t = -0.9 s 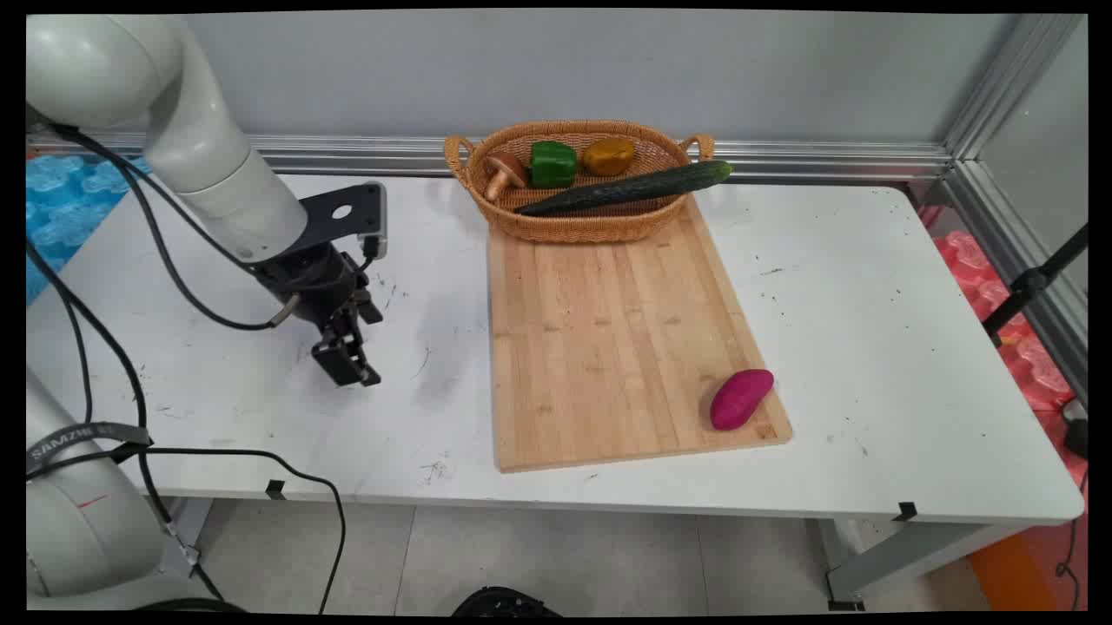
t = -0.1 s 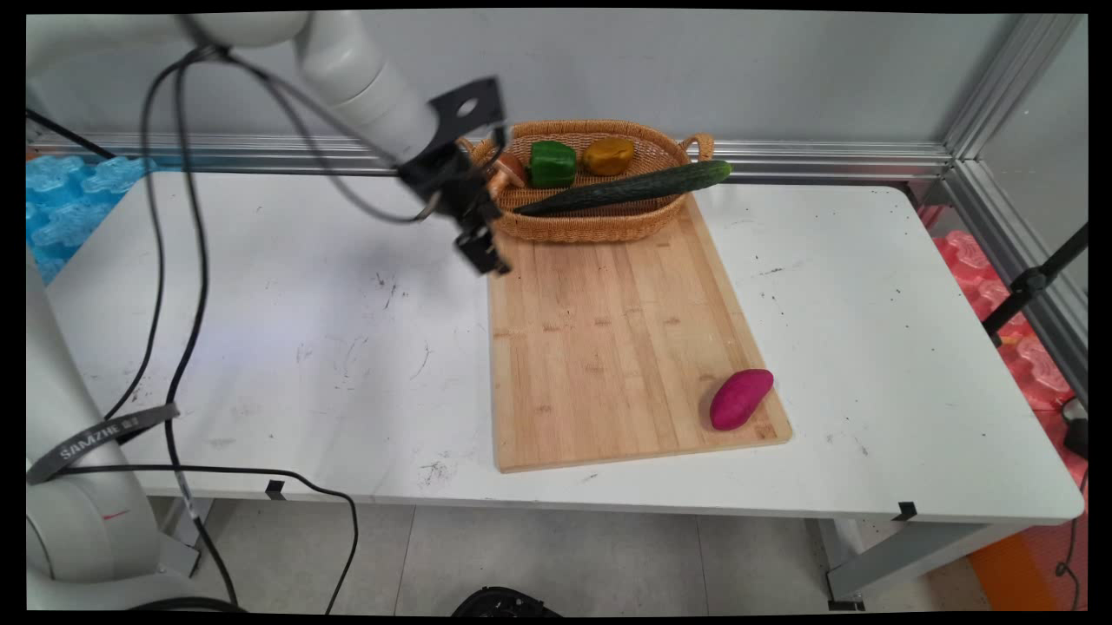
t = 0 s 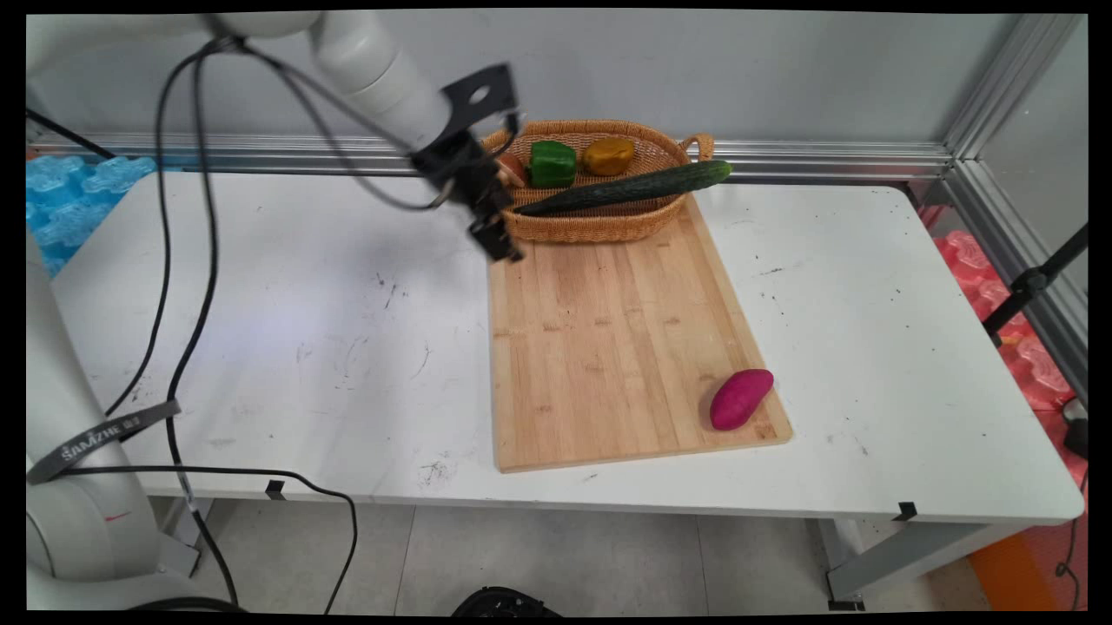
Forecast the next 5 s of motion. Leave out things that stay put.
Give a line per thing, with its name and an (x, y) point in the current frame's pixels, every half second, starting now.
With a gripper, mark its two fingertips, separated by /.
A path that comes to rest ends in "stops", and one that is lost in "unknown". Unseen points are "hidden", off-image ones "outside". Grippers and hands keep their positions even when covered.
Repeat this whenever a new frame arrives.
dark green cucumber: (631, 187) (631, 187) (631, 187) (631, 187) (630, 187) (627, 181) (660, 164) (692, 156) (682, 217) (672, 277) (659, 310)
black two-finger gripper: (516, 259)/(509, 203) (572, 200)/(575, 154) (598, 198)/(603, 153) (603, 205)/(608, 164) (608, 212)/(610, 175) (605, 212)/(602, 187) (638, 201)/(634, 176) (671, 198)/(665, 174) (668, 261)/(663, 236) (663, 322)/(658, 296) (656, 357)/(651, 329)

